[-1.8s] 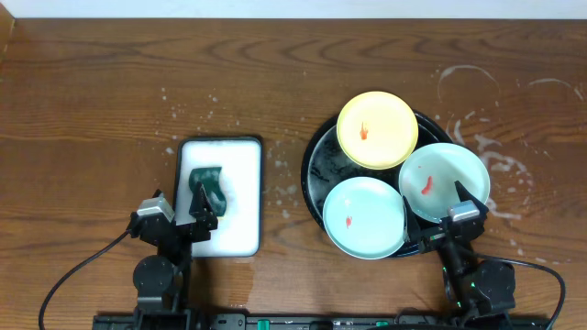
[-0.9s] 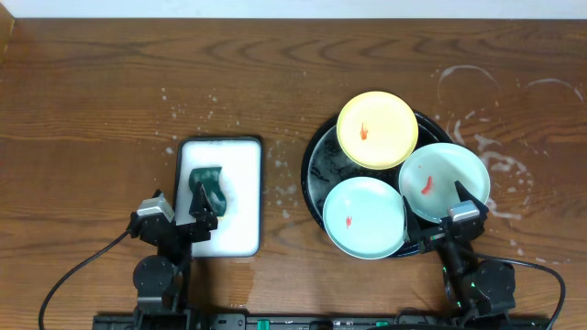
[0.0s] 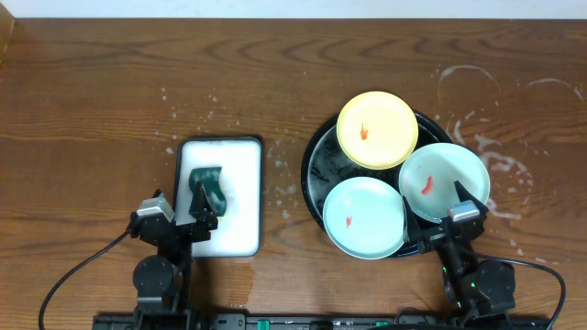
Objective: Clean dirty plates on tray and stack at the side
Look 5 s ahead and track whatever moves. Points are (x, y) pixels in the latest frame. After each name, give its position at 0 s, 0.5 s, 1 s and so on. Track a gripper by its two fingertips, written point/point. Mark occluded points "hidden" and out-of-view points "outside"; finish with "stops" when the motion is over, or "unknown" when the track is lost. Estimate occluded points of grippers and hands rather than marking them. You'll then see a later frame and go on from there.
green and yellow sponge: (208, 191) (208, 191) (208, 192) (209, 193) (210, 195) (207, 199) (208, 201) (210, 202) (210, 203) (208, 201) (235, 166)
robot's left gripper: (160, 191)/(198, 184) (172, 181)/(210, 179) (174, 157)/(213, 145) (179, 191)/(208, 181) (207, 190)/(209, 189) (187, 180)/(215, 173) (195, 210)/(217, 204) (196, 201)/(218, 194) (192, 194)/(215, 187) (204, 204)/(206, 203) (223, 133)/(226, 133)
robot's right gripper: (404, 197)/(453, 184) (407, 193)/(456, 179) (397, 148)/(445, 142) (383, 142)/(427, 138) (382, 143)/(427, 138) (382, 143)/(427, 138) (382, 144)/(427, 139) (382, 143)/(427, 139) (382, 144)/(427, 139) (386, 140)/(423, 137) (403, 123)/(431, 126)

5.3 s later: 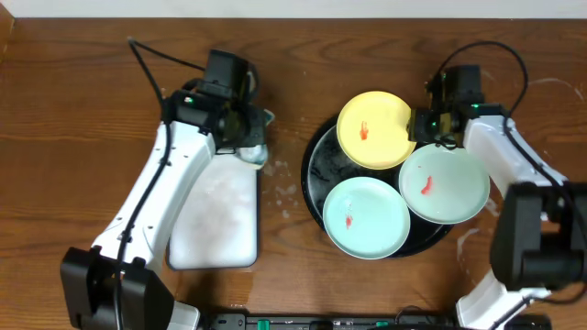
green and yellow sponge: (255, 141) (276, 136) (324, 141) (349, 143) (349, 147) (348, 141) (369, 149) (341, 140) (312, 140) (249, 153) (209, 182)
yellow plate: (377, 130) (375, 132) (363, 146) (362, 146) (362, 146) (360, 145) (360, 145) (355, 145) (356, 145) (360, 145) (381, 138)
robot's left gripper: (251, 128)/(254, 128) (274, 126)/(277, 126) (322, 132)/(324, 132) (348, 137)/(350, 137) (344, 145)/(346, 145) (338, 135)/(340, 135) (377, 148)/(379, 148) (326, 134)/(328, 134) (305, 127)/(308, 127) (246, 133)/(249, 133) (202, 164)/(205, 163)
robot's right gripper: (409, 127)/(429, 129) (411, 133)/(411, 133) (396, 148)/(402, 150) (399, 144)/(399, 144) (399, 145)/(399, 145) (397, 147)/(397, 147) (398, 147)/(398, 147) (395, 146)/(395, 146) (393, 147)/(393, 147) (403, 144)/(403, 144) (421, 128)/(421, 128)

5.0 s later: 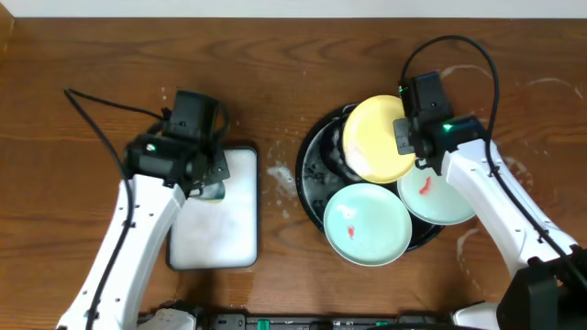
green and yellow sponge: (209, 182) (211, 189) (212, 192) stops
yellow plate: (381, 138) (381, 130) (380, 129) (380, 130) (381, 130) (380, 129) (394, 129) (477, 135) (522, 163) (520, 169) (521, 169)
robot's left gripper: (202, 164)/(205, 163) (206, 176)/(209, 175) stops
robot's right gripper: (421, 128)/(421, 128) (410, 114)/(410, 114) (398, 111)/(398, 111) (397, 112)/(397, 112) (397, 111)/(397, 111) (397, 111)/(397, 111) (422, 125)/(422, 125) (538, 146)/(538, 146) (557, 183)/(565, 201) (495, 154)/(513, 168) (483, 191)/(495, 197)

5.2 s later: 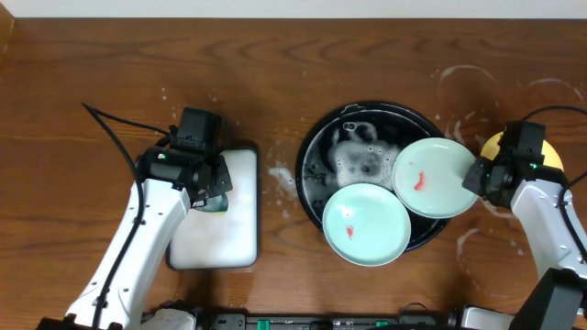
green and yellow sponge: (212, 194) (212, 195) (212, 195) (212, 194) (212, 192) (214, 191) (218, 192) (220, 194) (221, 197) (226, 168) (305, 126)
pale green plate: (437, 178) (437, 178) (435, 169) (420, 159) (394, 151) (374, 145) stops
robot's left gripper: (206, 179)/(209, 178) (206, 180)/(209, 179) (206, 181)/(209, 180) (206, 180)/(209, 180) (206, 180)/(209, 179) (209, 172)/(212, 172) (216, 186)/(218, 186) (214, 178)/(217, 178) (217, 187)/(219, 187) (217, 162)/(219, 162) (305, 109)/(307, 109)
robot's right gripper: (482, 183)/(482, 183) (462, 155)/(478, 163) (472, 187)/(480, 192) (456, 154)/(456, 154) (409, 152)/(414, 154) (411, 130)/(428, 132) (409, 135)/(426, 136) (409, 135)/(425, 137) (409, 135)/(425, 136) (415, 136)/(432, 138) (408, 145)/(420, 147)

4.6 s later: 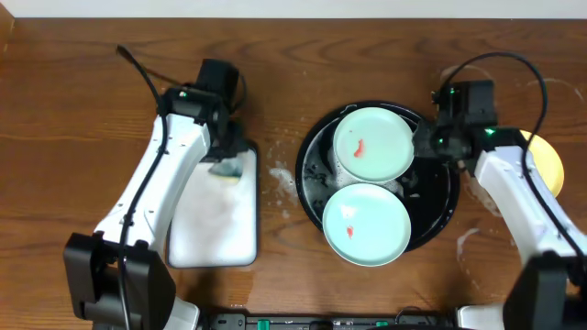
green and yellow sponge: (227, 160) (324, 117) (351, 139) (353, 147) (365, 140) (370, 152) (354, 131) (359, 138) (354, 134) (350, 131) (346, 128)
robot's left gripper: (226, 144)/(229, 144) (319, 108)/(321, 108) (370, 143)/(372, 143) (343, 135)/(346, 135) (368, 132)/(370, 132) (361, 143)/(363, 143) (338, 121)/(340, 121) (360, 132)/(362, 132) (365, 154)/(367, 154) (333, 130)/(335, 130) (321, 118)/(323, 118)
robot's right gripper: (413, 139)/(432, 141) (408, 145)/(416, 146) (410, 145)/(410, 145) (410, 147)/(410, 147) (410, 148)/(410, 148) (408, 149)/(408, 149) (407, 150)/(407, 150) (408, 151)/(408, 151) (405, 151)/(405, 151) stops

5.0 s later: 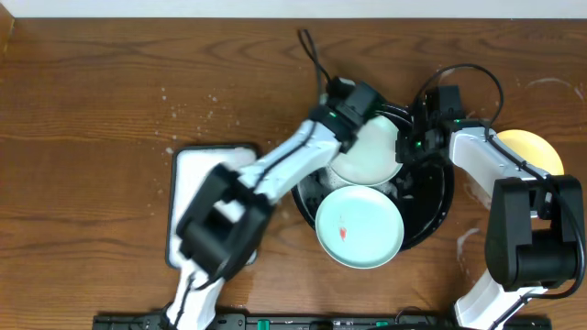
green and yellow sponge: (346, 128) (252, 142) (205, 183) (205, 192) stops
pale green plate: (364, 149) (365, 149) (382, 131) (387, 117) (386, 130) stops
robot's left gripper: (321, 118)/(323, 118) (236, 124)/(239, 124) (200, 167)/(203, 166) (202, 176)/(204, 175) stops
robot's right gripper: (403, 153)/(403, 153) (405, 153)/(405, 153) (423, 121)/(423, 121) (414, 100)/(414, 100) (399, 104)/(399, 104) stops

